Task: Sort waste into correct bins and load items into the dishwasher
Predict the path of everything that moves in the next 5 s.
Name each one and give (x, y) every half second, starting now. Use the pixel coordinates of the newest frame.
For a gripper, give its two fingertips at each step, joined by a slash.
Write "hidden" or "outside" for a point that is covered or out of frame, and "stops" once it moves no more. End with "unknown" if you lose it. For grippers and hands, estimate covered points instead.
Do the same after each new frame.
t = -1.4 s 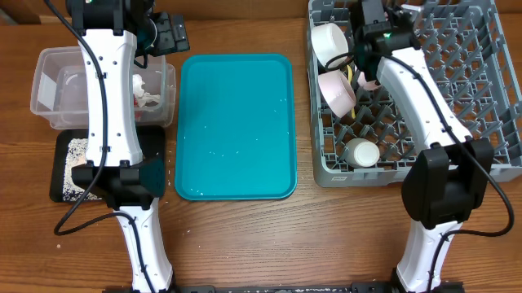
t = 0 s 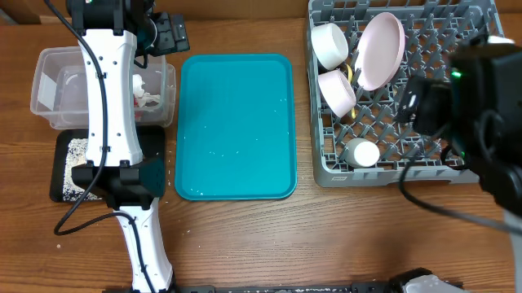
robot's left gripper: (139, 56)/(182, 44) (139, 56)/(182, 44) (139, 56)/(182, 44) (139, 56)/(182, 44) (139, 56)/(182, 44) (137, 60)/(180, 49) (115, 33)/(169, 33) (145, 128)/(193, 138) (148, 160)/(195, 168) (154, 169)/(198, 176) (154, 169)/(198, 176)
robot's right gripper: (411, 89)/(474, 102) (425, 128)/(476, 142) (389, 158)/(430, 163) (379, 163)/(418, 164) stops

